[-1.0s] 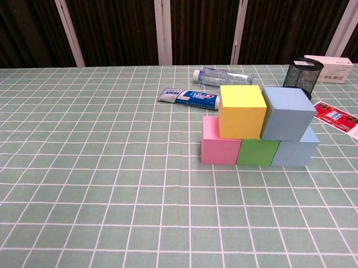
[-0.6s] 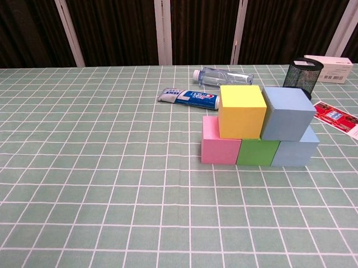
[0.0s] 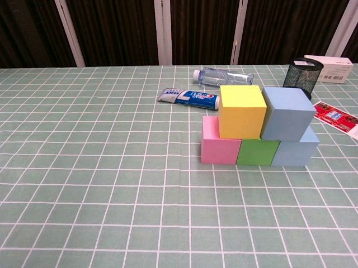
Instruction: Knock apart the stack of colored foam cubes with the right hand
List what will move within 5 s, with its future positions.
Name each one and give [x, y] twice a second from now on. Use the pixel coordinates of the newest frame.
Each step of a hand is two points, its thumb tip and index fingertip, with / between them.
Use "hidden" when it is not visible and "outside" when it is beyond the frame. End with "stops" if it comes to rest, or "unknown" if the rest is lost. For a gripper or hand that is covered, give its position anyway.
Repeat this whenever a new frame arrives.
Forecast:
yellow foam cube: [241, 111] [241, 111] [241, 111] [241, 111] [238, 110] [235, 107] stops
blue foam cube: [286, 113] [286, 113] [286, 113] [286, 113] [282, 112] [277, 98] [278, 90] stops
blue foam cube: [291, 142] [291, 142] [291, 142] [291, 142] [291, 143] [303, 125] [338, 100] [352, 117] [347, 132] [343, 144] [342, 147]
right robot hand: outside outside [328, 151]/[314, 88] [301, 155]/[291, 96] [294, 149]/[286, 105] [305, 128]/[300, 97] [337, 98]/[335, 76] outside [354, 136]/[342, 95] [331, 130]/[311, 72] [294, 135]/[288, 77]

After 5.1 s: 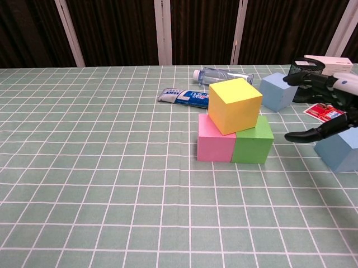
yellow foam cube: [234, 105] [234, 105] [234, 105] [234, 105] [222, 99] [185, 111] [150, 149] [134, 153] stops
pink foam cube: [216, 137] [216, 137] [216, 137] [216, 137] [212, 136] [207, 136] [210, 139] stops
green foam cube: [251, 139] [251, 139] [251, 139] [251, 139] [249, 126] [259, 97] [285, 81] [285, 95] [285, 120] stops
right robot hand: [286, 136]/[284, 79] [265, 146]/[266, 92] [256, 147]/[253, 98] [247, 149]/[248, 106] [243, 130]/[247, 96] [254, 100]/[258, 69] [281, 82]/[285, 54] [282, 94]/[287, 64] [302, 99]/[306, 48] [334, 74]/[346, 13] outside

